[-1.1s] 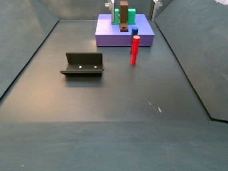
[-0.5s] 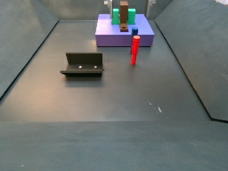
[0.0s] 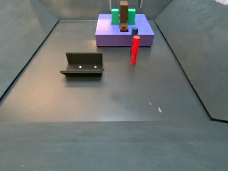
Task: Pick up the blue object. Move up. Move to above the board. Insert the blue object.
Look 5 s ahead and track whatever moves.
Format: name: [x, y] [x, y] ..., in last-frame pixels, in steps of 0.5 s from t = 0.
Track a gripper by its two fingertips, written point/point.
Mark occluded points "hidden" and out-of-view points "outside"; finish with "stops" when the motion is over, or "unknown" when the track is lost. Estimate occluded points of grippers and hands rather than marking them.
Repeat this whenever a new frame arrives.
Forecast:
blue cylindrical peg: [134, 41] [134, 41] [134, 41] [134, 41] [134, 41] [134, 41] [134, 41] [139, 41] [139, 41] [138, 40] [137, 35]
gripper: [110, 8]/[138, 7] [115, 21]/[139, 20] [123, 28]/[147, 27] [124, 33]/[147, 32] [125, 34]/[148, 33] [125, 38]/[148, 37] [126, 40]/[149, 38] [132, 39]/[143, 38] [132, 39]/[142, 38] [131, 37]/[141, 36] [130, 35]/[140, 34]

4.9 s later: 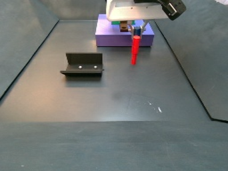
blue cylindrical peg: [136, 40] [140, 15] [142, 0] hidden hidden hidden hidden [123, 0] [123, 2] [122, 7] [122, 11]
gripper: [130, 38]/[140, 37] [131, 18]/[142, 18] outside outside outside outside outside outside outside [118, 2]/[126, 2] [117, 10]/[124, 10]

